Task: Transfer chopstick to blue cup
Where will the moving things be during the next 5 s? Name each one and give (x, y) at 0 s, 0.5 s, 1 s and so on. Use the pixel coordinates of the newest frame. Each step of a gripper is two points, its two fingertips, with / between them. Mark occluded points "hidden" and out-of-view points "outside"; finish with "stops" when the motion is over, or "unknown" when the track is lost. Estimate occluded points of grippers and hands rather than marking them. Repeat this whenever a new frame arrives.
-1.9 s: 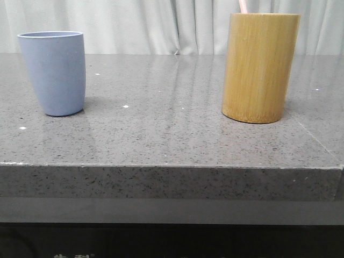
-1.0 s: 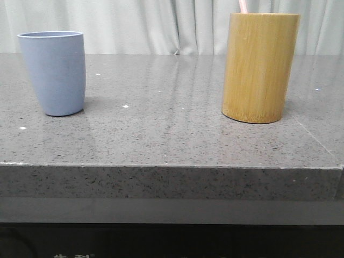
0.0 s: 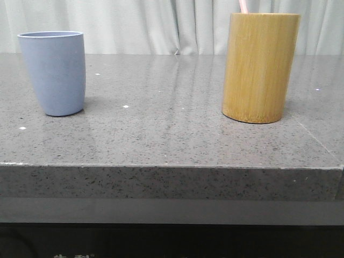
black gripper: outside outside outside outside outside outside outside (59, 17)/(104, 27) (61, 33)/(106, 44) (67, 54)/(102, 64) (73, 60)/(92, 66)

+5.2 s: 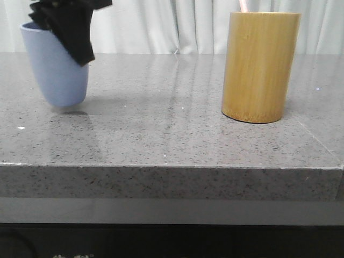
blue cup: (59, 63) (105, 68) (152, 72) (181, 76) (186, 78) stops
black gripper: (76, 58)/(88, 63) (111, 52)/(133, 57) (147, 46)/(179, 51) (167, 28)/(205, 33) outside outside outside outside outside outside outside

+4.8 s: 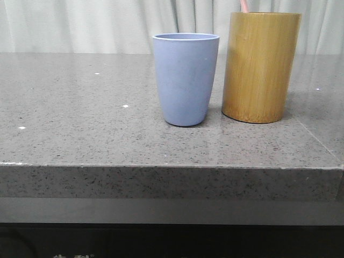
pink chopstick: (248, 20) hidden (188, 3) (170, 26) (164, 29) stops

